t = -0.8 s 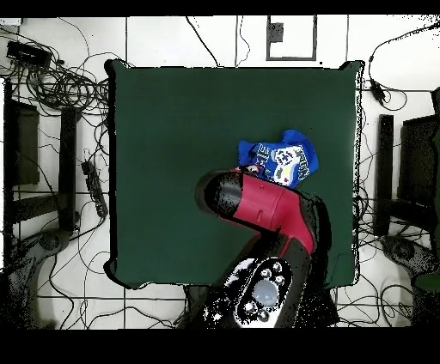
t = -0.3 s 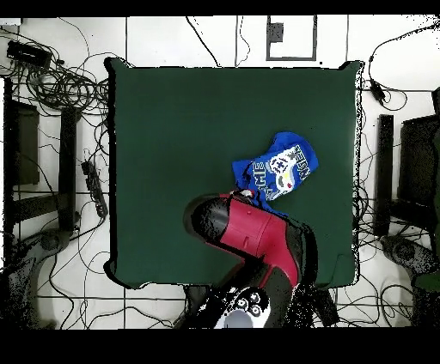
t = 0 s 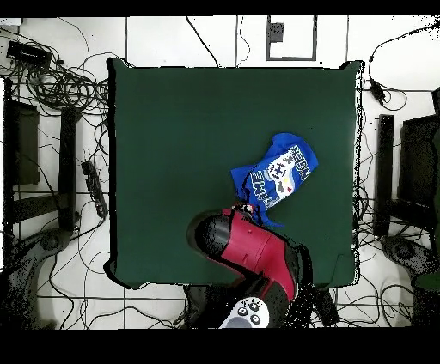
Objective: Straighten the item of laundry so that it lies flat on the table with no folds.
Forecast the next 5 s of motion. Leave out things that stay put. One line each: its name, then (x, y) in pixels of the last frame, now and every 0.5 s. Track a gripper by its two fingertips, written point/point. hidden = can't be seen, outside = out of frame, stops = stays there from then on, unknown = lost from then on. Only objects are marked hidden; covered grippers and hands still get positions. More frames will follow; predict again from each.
gripper: (260, 223)/(260, 223) (262, 220)/(263, 234) (266, 231)/(265, 245) (267, 260)/(265, 276) (301, 256)/(298, 274) (352, 224)/(349, 241) (371, 182)/(369, 200) (376, 159)/(375, 176) (374, 149)/(373, 165) (364, 142)/(364, 158) (350, 140)/(350, 155)

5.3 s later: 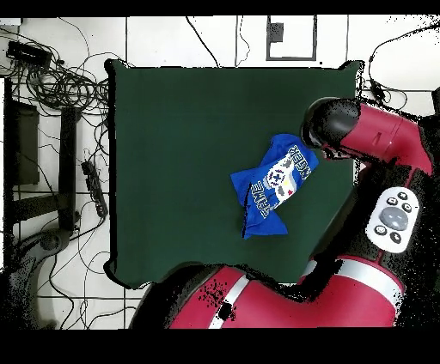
gripper: (342, 138)/(343, 153) (325, 133)/(326, 148) (304, 134)/(307, 149) (294, 139)/(296, 152) (282, 139)/(283, 152) (274, 135)/(276, 148) (266, 130)/(267, 143) (258, 129)/(258, 143) (254, 134)/(253, 147) (245, 134)/(245, 147) (248, 136)/(248, 149)

